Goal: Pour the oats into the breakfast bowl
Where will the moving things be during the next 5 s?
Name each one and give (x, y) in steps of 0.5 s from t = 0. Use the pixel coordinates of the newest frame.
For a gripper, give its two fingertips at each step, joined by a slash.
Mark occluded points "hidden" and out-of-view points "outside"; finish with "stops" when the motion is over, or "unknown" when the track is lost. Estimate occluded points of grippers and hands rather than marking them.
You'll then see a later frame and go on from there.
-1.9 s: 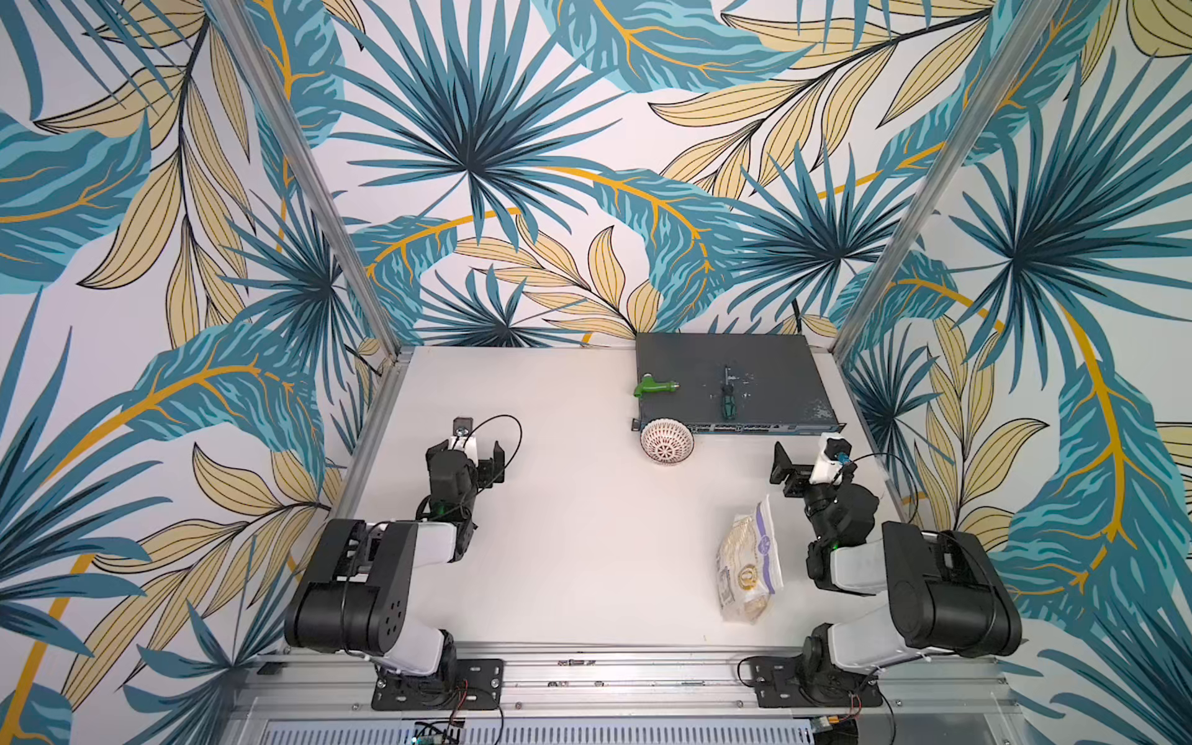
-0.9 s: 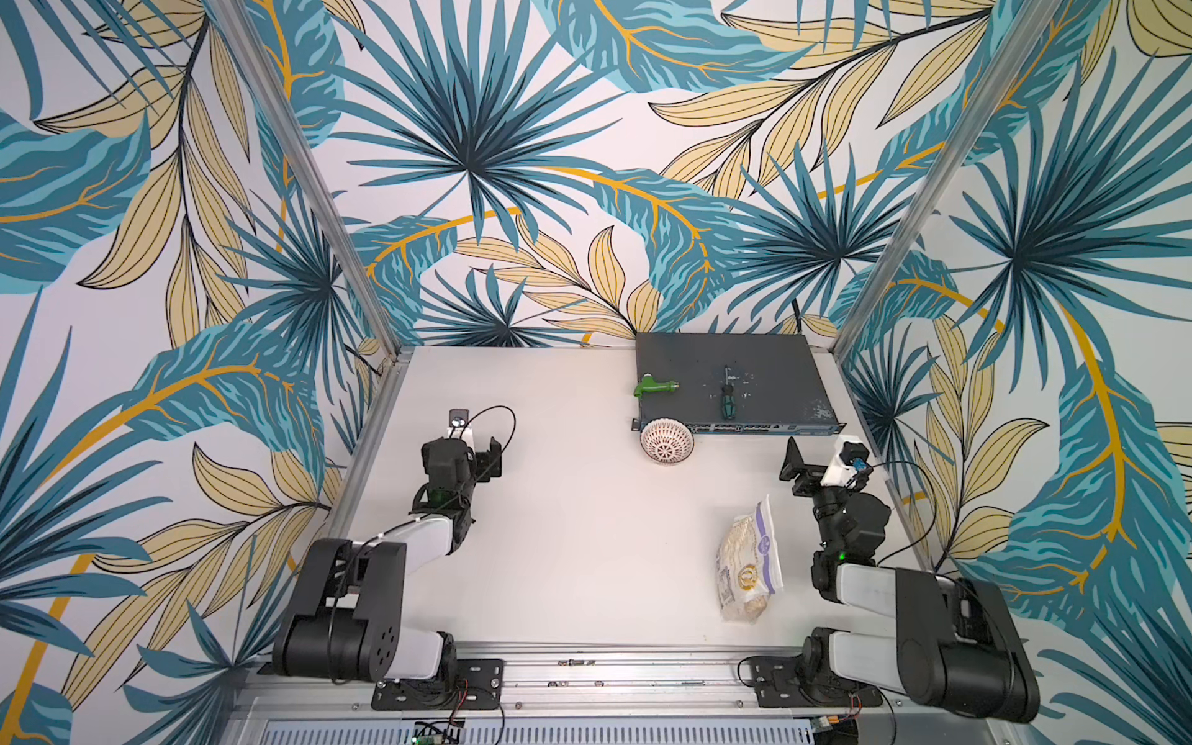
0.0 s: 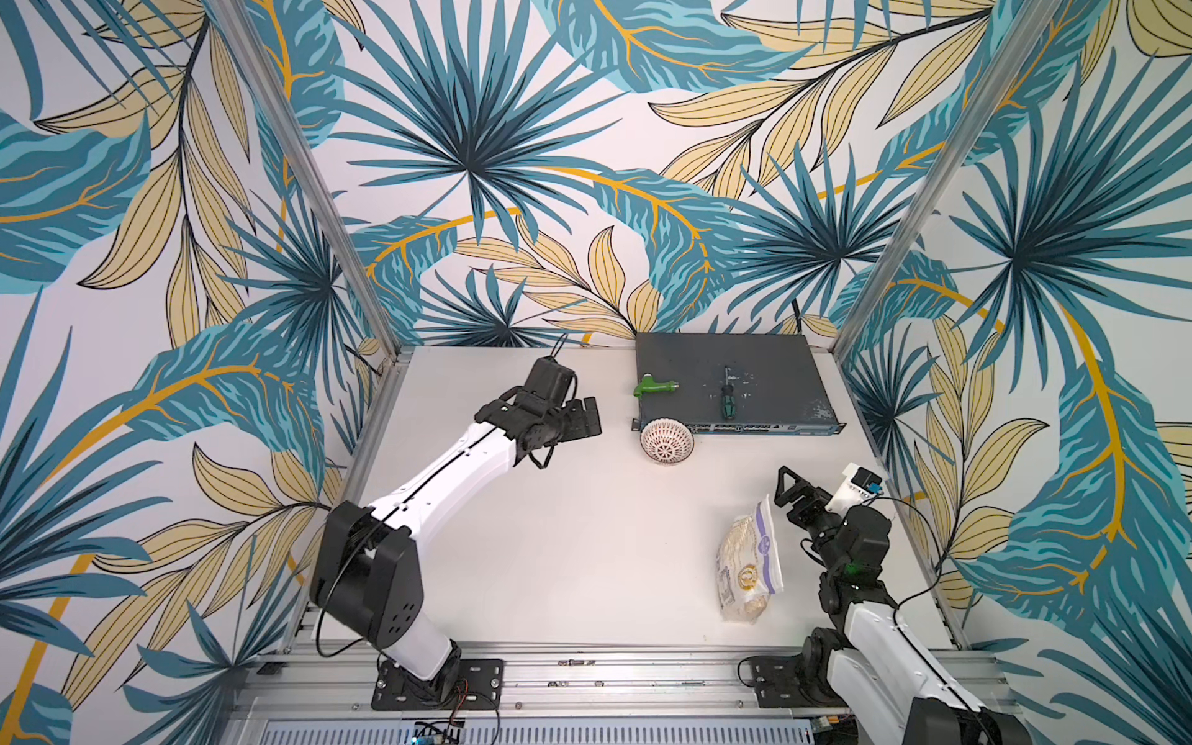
patterned bowl: (667, 441) (667, 441) (666, 441) (664, 441) (629, 473) (598, 559) (612, 584) (625, 590) stops
robot's left gripper: (554, 427)/(599, 417) (626, 439)/(655, 434) (634, 442)/(652, 438) (639, 446)/(643, 445) (607, 470)/(610, 470) (555, 582)/(559, 581) (586, 591)/(590, 590) (597, 594)/(601, 593) (590, 572)/(620, 567) (567, 532)/(614, 526) (557, 524)/(605, 512)
robot's right gripper: (782, 469)/(815, 489) (784, 470)/(817, 488) (791, 472)/(825, 492) (791, 473)/(824, 493) (790, 474)/(823, 495) (786, 478)/(819, 499) (785, 478)/(818, 500) (785, 478)/(818, 500) (790, 440)/(826, 465) (768, 444)/(806, 457) (746, 521)/(771, 526)

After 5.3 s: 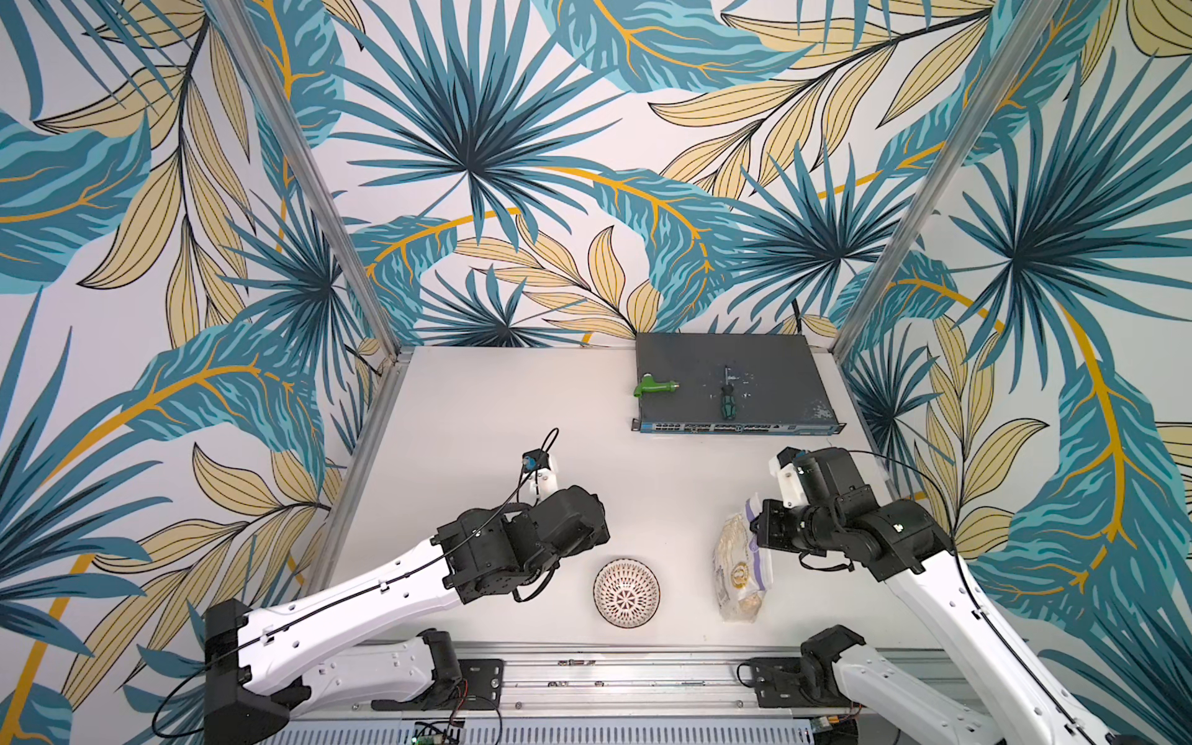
bag of oats: (741, 562) (719, 490) (704, 473) stops
robot's left gripper: (554, 523)/(602, 510) (568, 505)/(619, 493) (584, 494)/(634, 483) (664, 445)/(693, 445) (719, 439)/(734, 441) (717, 443)/(723, 443) stops
robot's right gripper: (751, 526)/(753, 526) (735, 462)/(737, 462) (711, 417)/(729, 424) (762, 436)/(781, 444) (761, 484)/(776, 493) (751, 487)/(765, 496) (762, 473)/(780, 485) (750, 419)/(761, 429) (722, 420)/(731, 426) (715, 434)/(722, 438) (716, 434)/(722, 438)

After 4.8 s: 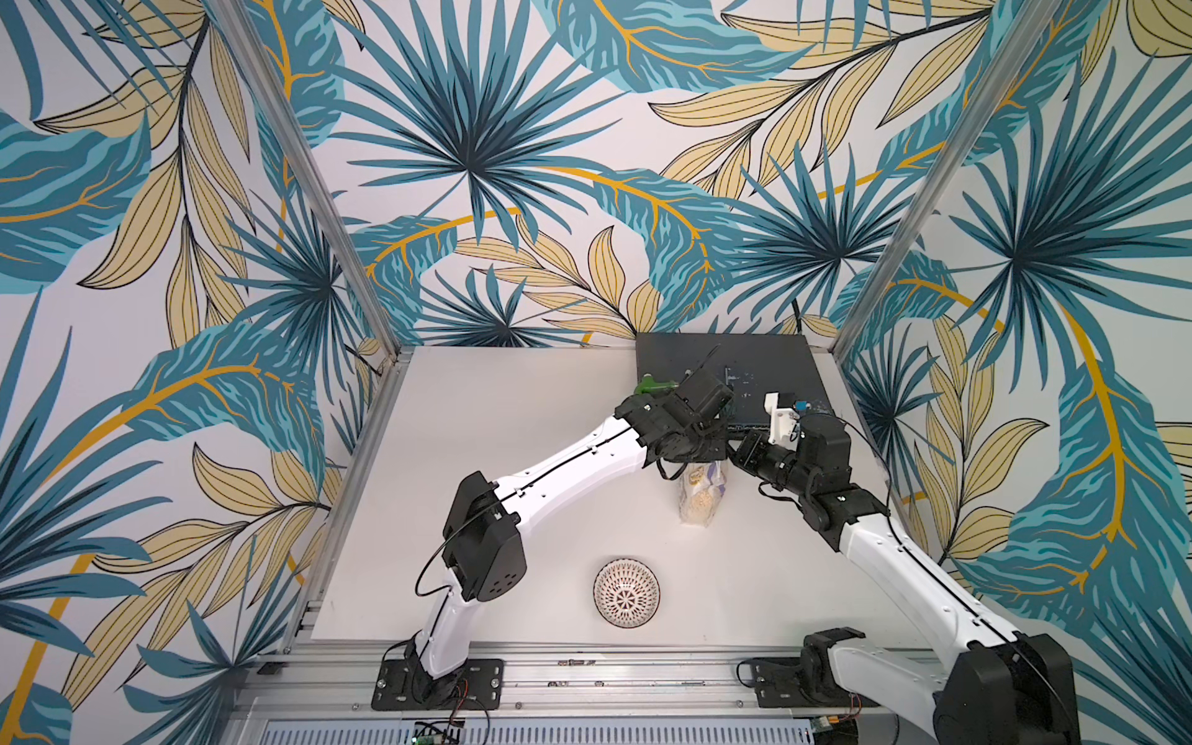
bag of oats: (702, 477) (702, 477) (702, 477) (700, 477) (700, 477) (706, 452) (685, 459) stops
robot's left gripper: (715, 449)/(716, 449) (714, 449)/(716, 449) (714, 449)/(715, 449) (712, 448)/(716, 448) (710, 451)/(711, 451) (694, 417)/(695, 417) (687, 429)/(688, 429) stops
robot's right gripper: (716, 434)/(721, 438) (717, 435)/(722, 438) (721, 439)/(726, 443) (714, 440)/(715, 440) (712, 439)/(713, 440) (747, 398)/(749, 399) (721, 417)/(723, 417) (713, 416)/(715, 416) (718, 415)/(724, 416) (725, 430)/(761, 433) (724, 485)/(758, 487)

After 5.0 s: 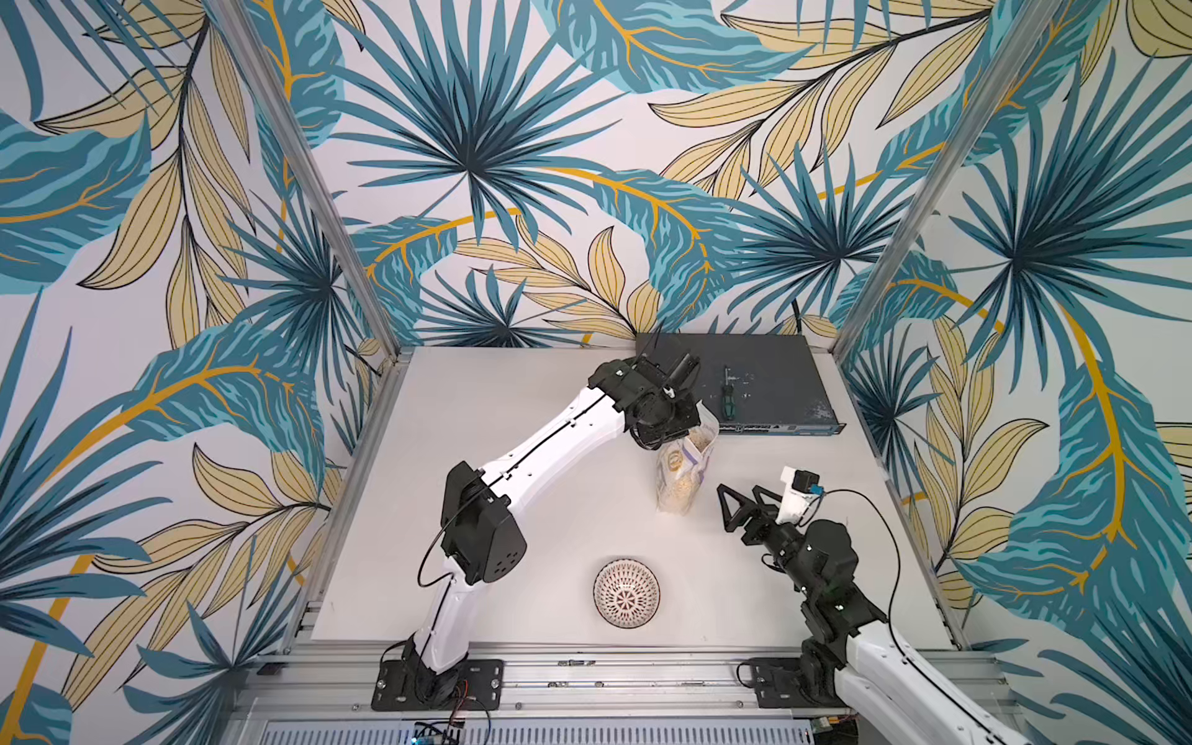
bag of oats: (685, 460) (685, 460) (675, 462) (661, 465) (633, 462) stops
robot's left gripper: (685, 430)/(687, 429) (685, 431)/(687, 430) (674, 434)/(675, 433) (659, 439)/(660, 437) (636, 445)/(637, 443) (633, 445)/(649, 430) (593, 436)/(637, 411) (529, 464)/(569, 439) (544, 466)/(578, 444) (562, 462)/(593, 444) (571, 464)/(601, 448)
robot's right gripper: (719, 487)/(753, 488) (676, 507)/(715, 497) (664, 512)/(703, 498) (651, 510)/(689, 493) (651, 503)/(692, 488) (644, 516)/(681, 493) (640, 517)/(676, 492) (633, 511)/(669, 486) (626, 510)/(661, 485) (623, 507)/(657, 482) (622, 499)/(655, 475)

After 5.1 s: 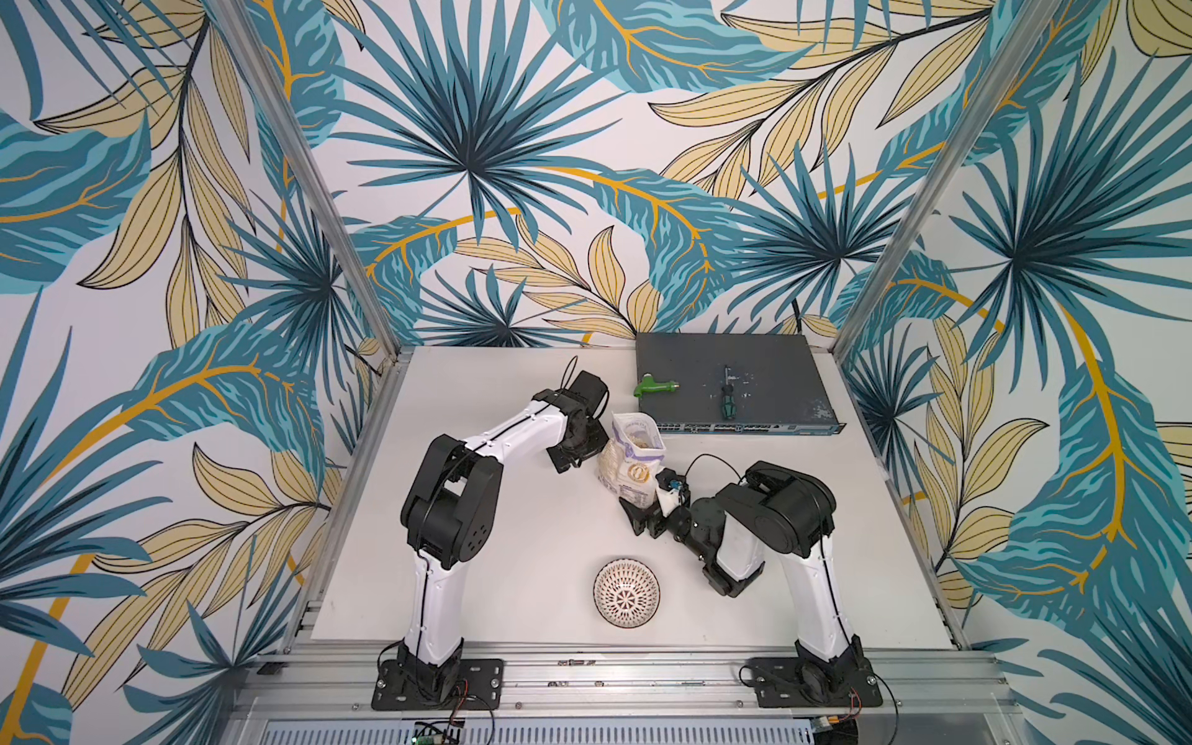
bag of oats: (631, 460) (631, 458) (637, 456) (656, 451) (674, 445) (691, 458) (696, 491) (698, 518) (697, 544) (697, 554) (693, 558)
robot's left gripper: (572, 465)/(602, 449) (574, 465)/(604, 449) (578, 465)/(609, 450) (569, 450)/(607, 436) (539, 495)/(581, 486) (552, 552)/(589, 550) (563, 588)/(594, 590) (572, 587)/(598, 586) stops
robot's right gripper: (621, 498)/(654, 473) (620, 492)/(644, 473) (631, 490)/(647, 478) (654, 483)/(673, 471) (674, 479)/(695, 463) (710, 490)/(729, 470) (727, 525)/(742, 503) (738, 547)/(750, 522) (746, 562)/(752, 535) stops

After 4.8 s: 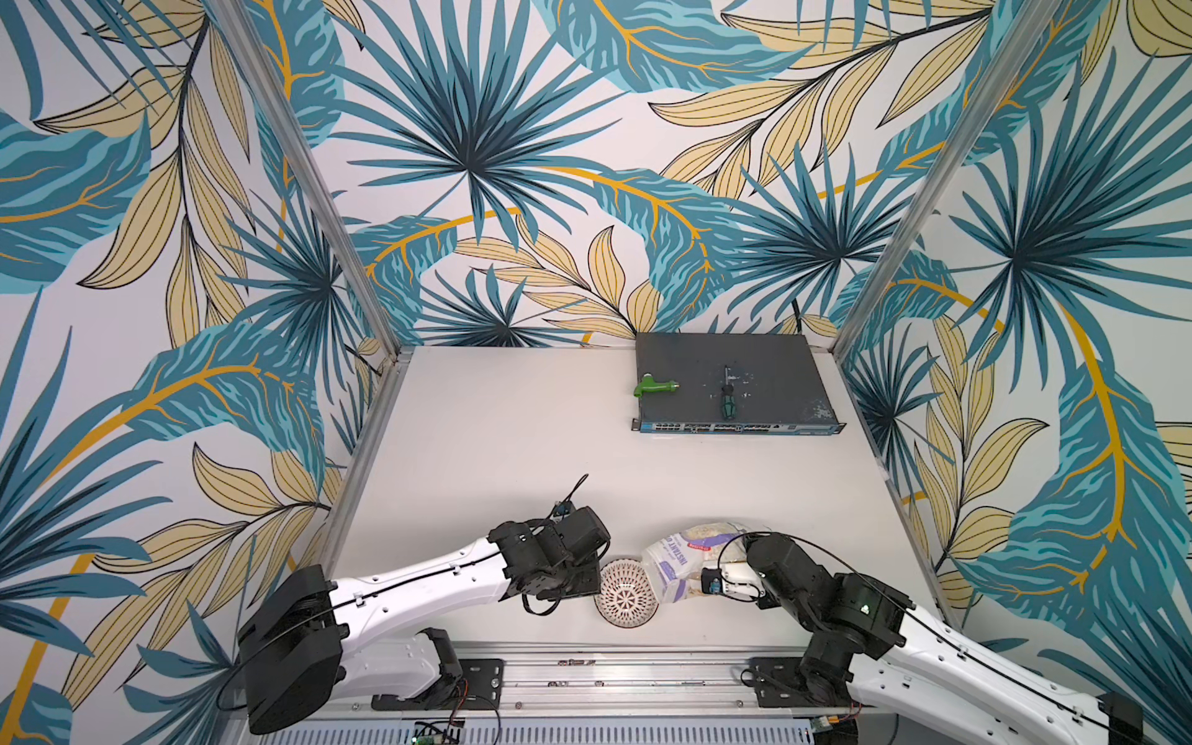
robot's left gripper: (576, 585)/(600, 581) (575, 585)/(599, 581) (577, 581)/(600, 571) (579, 577)/(605, 563) (580, 576)/(608, 560) (580, 576)/(608, 559) (580, 576)/(608, 559) (588, 584)/(615, 564) (596, 579)/(618, 557) stops
robot's right gripper: (748, 562)/(746, 535) (744, 557)/(740, 532) (740, 553)/(735, 529) (738, 549)/(733, 525) (736, 545)/(729, 522) (735, 543)/(729, 521) (734, 543)/(727, 522) stops

